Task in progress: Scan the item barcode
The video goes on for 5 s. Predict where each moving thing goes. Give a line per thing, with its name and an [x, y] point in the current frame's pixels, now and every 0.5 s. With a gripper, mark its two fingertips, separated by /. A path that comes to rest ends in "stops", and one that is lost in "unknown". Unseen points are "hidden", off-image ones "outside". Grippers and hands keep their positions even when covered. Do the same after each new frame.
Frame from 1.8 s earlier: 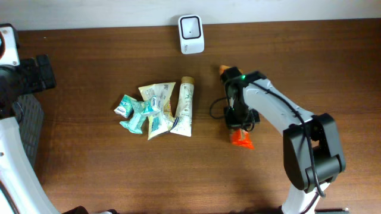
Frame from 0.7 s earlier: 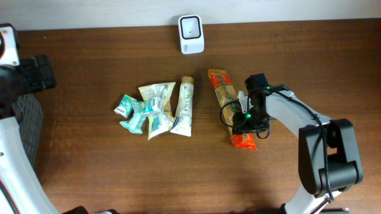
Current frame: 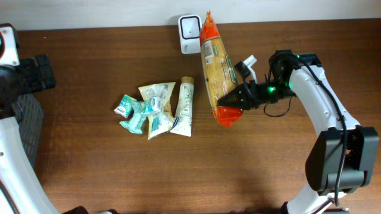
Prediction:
orange spaghetti packet: [218, 70] [220, 58] [200, 32] [194, 31] [208, 37] [287, 59] [318, 98] [325, 103] stops
white tube with gold cap: [184, 108] [184, 108] [184, 108] [184, 108] [184, 108] [184, 108] [184, 108] [184, 108] [185, 108] [195, 107] [208, 106]
robot's right gripper: [219, 101]/[220, 102] [219, 93]/[219, 94] [210, 42]/[212, 41] [219, 46]/[220, 45] [205, 68]/[206, 66] [292, 83]/[294, 84] [305, 115]/[320, 122] [212, 78]/[225, 80] [188, 97]/[194, 97] [199, 103]/[202, 103] [210, 104]/[224, 104]

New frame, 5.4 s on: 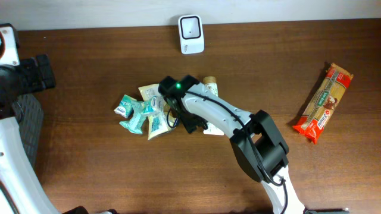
white tube with gold cap: [212, 106] [215, 103] [205, 109] [207, 113] [209, 109] [217, 86] [215, 44] [202, 26] [200, 33] [203, 43] [271, 80]
robot's right gripper: [197, 126]/[212, 117] [222, 122]/[222, 122] [214, 123]/[214, 123] [210, 116]/[222, 116] [206, 120]/[206, 120] [214, 90]/[214, 89] [214, 59]/[214, 59] [208, 32]/[208, 32] [207, 38]/[207, 38] [206, 50]/[207, 50] [278, 88]/[278, 88]

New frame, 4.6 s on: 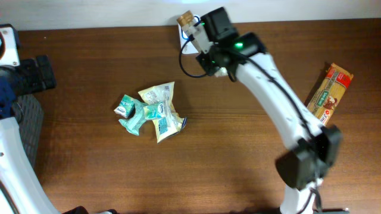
white tube with gold cap: [203, 45] [288, 89] [300, 108] stops
pale yellow snack bag: [163, 111] [163, 111] [163, 111] [163, 111] [163, 111] [173, 111] [183, 112] [191, 112] [190, 112] stops
small teal tissue pack: [155, 111] [155, 111] [155, 111] [155, 111] [152, 110] [151, 122] [151, 133] [151, 143] stops
robot's right gripper: [208, 56]/[208, 55] [287, 100]/[287, 100] [258, 88]/[275, 96] [163, 117]/[185, 116] [160, 119]/[178, 117] [201, 118]/[201, 118] [208, 81]/[235, 77] [184, 106]/[205, 113] [191, 113]/[198, 114] [190, 114]/[190, 114] [178, 89]/[189, 63]

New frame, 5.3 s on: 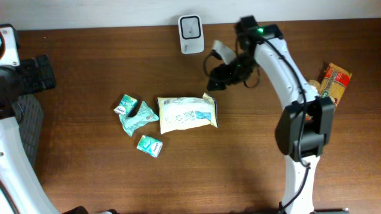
pale yellow snack bag: [188, 114] [188, 101] [189, 87] [196, 63] [217, 21] [215, 22] [219, 29] [301, 60] [320, 84] [331, 105] [331, 105]
robot's right gripper: [207, 89]/[222, 84] [178, 111]/[189, 112] [192, 98]/[193, 98] [198, 71]/[198, 71] [221, 14]/[221, 14] [213, 17]/[213, 17] [218, 23]/[218, 23] [315, 62]/[316, 62] [331, 85]/[354, 101] [237, 50]/[261, 49] [152, 141]/[164, 132]

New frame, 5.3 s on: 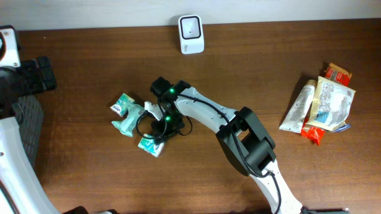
small teal tissue pack: [151, 146] [158, 129] [174, 101] [189, 72] hidden hidden [191, 24] [208, 32] hidden [317, 104] [317, 104]
robot's right gripper: [155, 143]/[159, 141] [176, 125]/[176, 125] [178, 129]/[179, 129] [192, 81]/[192, 81] [219, 57]/[219, 57] outside [197, 27]/[197, 27] [203, 34]/[203, 34] [330, 99]/[330, 99] [301, 80]/[320, 90] [148, 89]/[162, 82]

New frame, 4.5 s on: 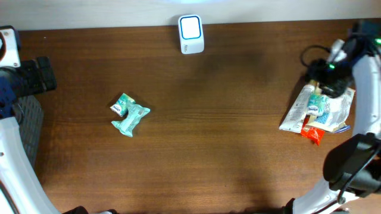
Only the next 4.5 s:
teal wipes pouch: [132, 119] [132, 119] [132, 119] [132, 119] [133, 123] [148, 128] [163, 132] [165, 133] [168, 133] [168, 134]
robot's right gripper: [301, 80]/[320, 90] [148, 89]/[162, 82] [131, 117]/[131, 117] [134, 109]/[138, 106] [129, 133]/[134, 119] [155, 99]/[156, 98] [159, 150]/[160, 150] [165, 116]/[165, 116] [160, 135]/[161, 135] [171, 125]/[171, 125]

